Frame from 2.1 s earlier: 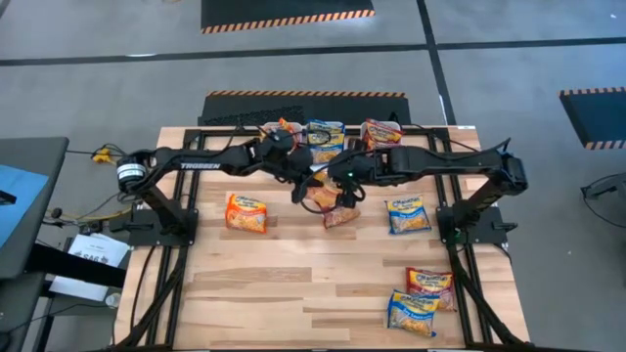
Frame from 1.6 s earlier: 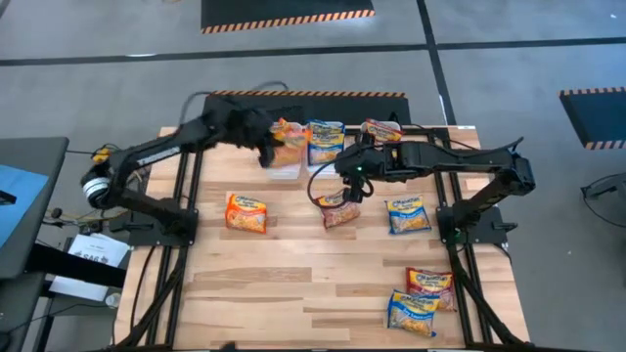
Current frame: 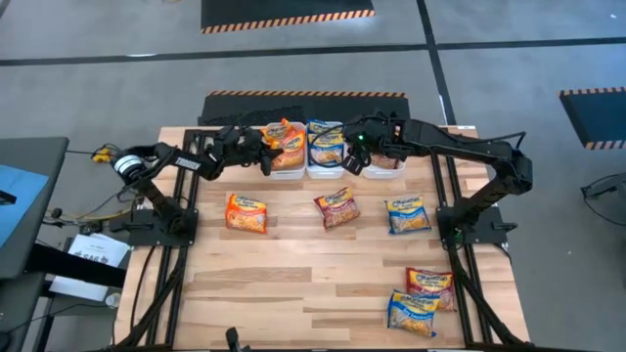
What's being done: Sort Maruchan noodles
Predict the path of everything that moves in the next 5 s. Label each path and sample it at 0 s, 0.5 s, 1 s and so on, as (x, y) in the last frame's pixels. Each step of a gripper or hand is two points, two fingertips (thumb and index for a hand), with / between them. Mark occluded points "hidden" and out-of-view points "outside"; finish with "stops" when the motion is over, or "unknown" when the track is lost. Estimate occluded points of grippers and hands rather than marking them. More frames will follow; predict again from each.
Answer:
blue noodle packet: (413, 313) (413, 313) (413, 313) (413, 313) (413, 313) (413, 313) (413, 313) (413, 313) (412, 313) (407, 308) (386, 276)
robot's left gripper: (282, 149)/(283, 151) (279, 151)/(282, 157) (271, 143)/(275, 149) (259, 131)/(260, 139) (256, 155)/(255, 164) (259, 163)/(257, 171) (261, 171)/(260, 178) (264, 179)/(262, 186) stops
robot's right gripper: (348, 145)/(353, 135) (347, 146)/(353, 136) (347, 146)/(353, 136) (349, 159)/(354, 149) (388, 202)/(394, 190) (401, 262)/(407, 249) (409, 294)/(415, 280) (408, 300)/(413, 286) (403, 302)/(408, 289) (404, 301)/(405, 297) (374, 270)/(374, 270)

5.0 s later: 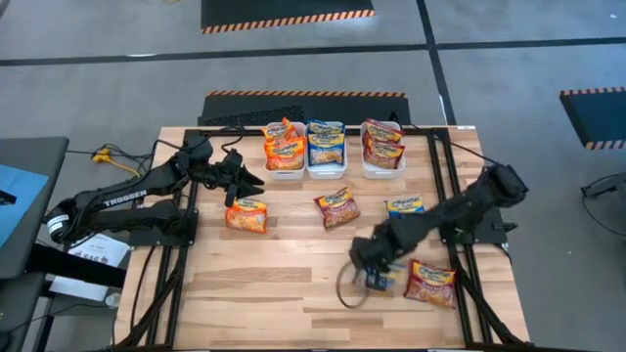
blue noodle packet: (383, 273) (349, 196) (322, 132) (327, 126) (334, 142) (330, 151) (330, 154) stops
hand on the right: outside outside outside (353, 348)/(362, 338) (347, 350)/(352, 343) (337, 350)/(343, 344) (336, 350)/(341, 345) (336, 350)/(341, 345) outside outside outside
robot's left gripper: (264, 182)/(264, 189) (264, 182)/(264, 189) (263, 173)/(265, 181) (263, 172)/(265, 180) (263, 172)/(264, 181) (262, 174)/(264, 182) (262, 175)/(263, 183) (263, 170)/(265, 180) (264, 173)/(266, 182) (268, 159)/(270, 168) (285, 160)/(286, 168)
robot's right gripper: (372, 267)/(372, 267) (338, 193)/(338, 193) (328, 120)/(328, 120) (326, 114)/(326, 114) (328, 139)/(328, 139) (323, 149)/(322, 148) (315, 149)/(314, 139) (322, 140)/(321, 126) (332, 135)/(332, 120) (344, 132)/(349, 116) (348, 150)/(354, 133)

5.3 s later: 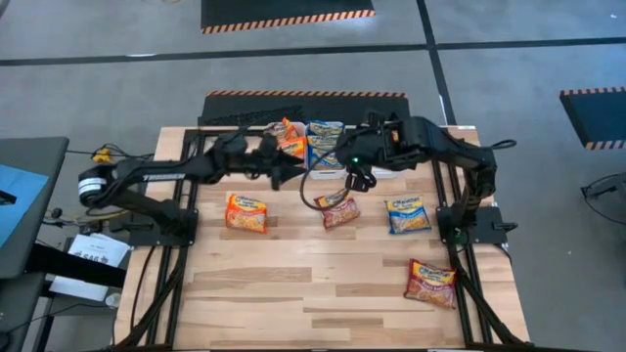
robot's left gripper: (304, 160)/(306, 168) (312, 180)/(317, 186) (318, 184)/(322, 190) (312, 183)/(314, 189) (282, 179)/(282, 190) (274, 188)/(276, 197) (291, 200)/(294, 206) (310, 209)/(312, 214) (319, 209)/(322, 214) stops
robot's right gripper: (347, 157)/(351, 140) (346, 160)/(350, 143) (346, 160)/(350, 143) (345, 174)/(348, 157) (367, 177)/(372, 163) (361, 193)/(368, 184) (354, 199)/(362, 191) (352, 203)/(361, 196) (347, 209)/(355, 202) (341, 214)/(349, 208) (338, 217)/(339, 216)

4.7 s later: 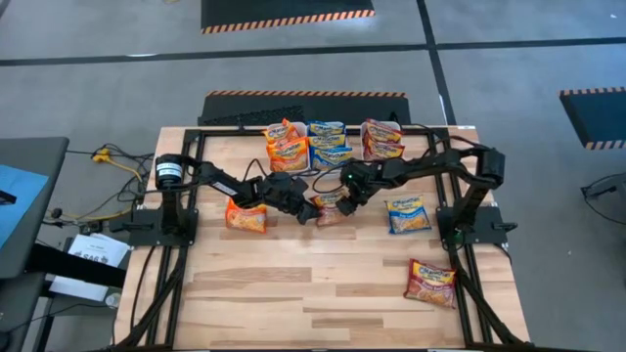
dark red noodle packet: (332, 207) (332, 212) (342, 205) (365, 171) (378, 158) stops
robot's left gripper: (319, 209)/(323, 214) (320, 212)/(323, 218) (322, 210)/(322, 216) (302, 175)/(303, 184) (282, 145)/(287, 156) (279, 145)/(284, 154) (277, 149)/(282, 159) (277, 150)/(282, 160) (271, 158)/(276, 167) (250, 159)/(255, 168) (244, 174)/(247, 182)
robot's right gripper: (338, 214)/(345, 209) (338, 219)/(339, 218) (349, 211)/(349, 211) (370, 179)/(370, 178) (390, 155)/(390, 155) (384, 157)/(384, 156) (385, 166)/(388, 163) (382, 165)/(393, 159) (381, 160)/(392, 154) (379, 164)/(389, 157) (375, 170)/(385, 163)

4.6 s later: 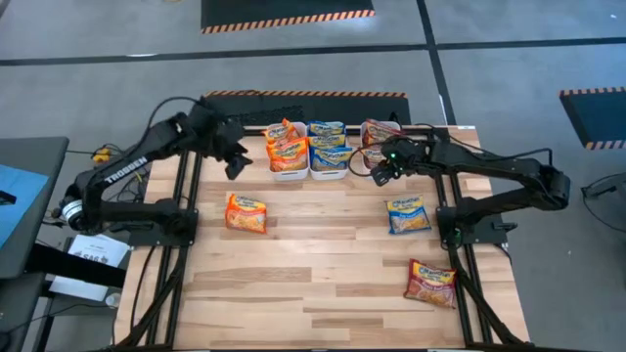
orange noodle packet: (246, 213) (246, 215) (246, 216) (246, 218) (261, 200) (277, 182) (292, 163) (291, 157) (291, 156) (288, 156) (285, 156)
robot's left gripper: (248, 153)/(252, 162) (245, 180)/(247, 189) (249, 192)/(251, 200) (250, 208)/(251, 216) (252, 220)/(252, 221) (264, 221)/(264, 221) (291, 167)/(291, 167) (286, 143)/(286, 143) (287, 153)/(287, 153) (288, 156)/(288, 156) (285, 151)/(285, 152)

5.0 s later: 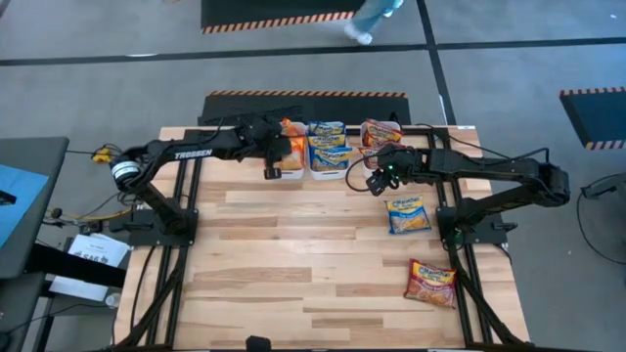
robot's left gripper: (285, 151)/(285, 152) (288, 155)/(288, 156) (286, 154)/(287, 158) (286, 145)/(288, 153) (303, 169)/(303, 177) (304, 171)/(304, 178) (302, 169)/(302, 175) (303, 178)/(303, 184) (304, 169)/(304, 175) (291, 174)/(290, 181) (282, 202)/(280, 209)
robot's right gripper: (371, 174)/(381, 166) (371, 174)/(381, 166) (371, 174)/(381, 166) (371, 174)/(381, 166) (372, 174)/(381, 166) (372, 174)/(382, 167) (372, 174)/(382, 167) (371, 175)/(381, 167) (371, 175)/(381, 167) (369, 183)/(377, 174) (376, 202)/(382, 192)

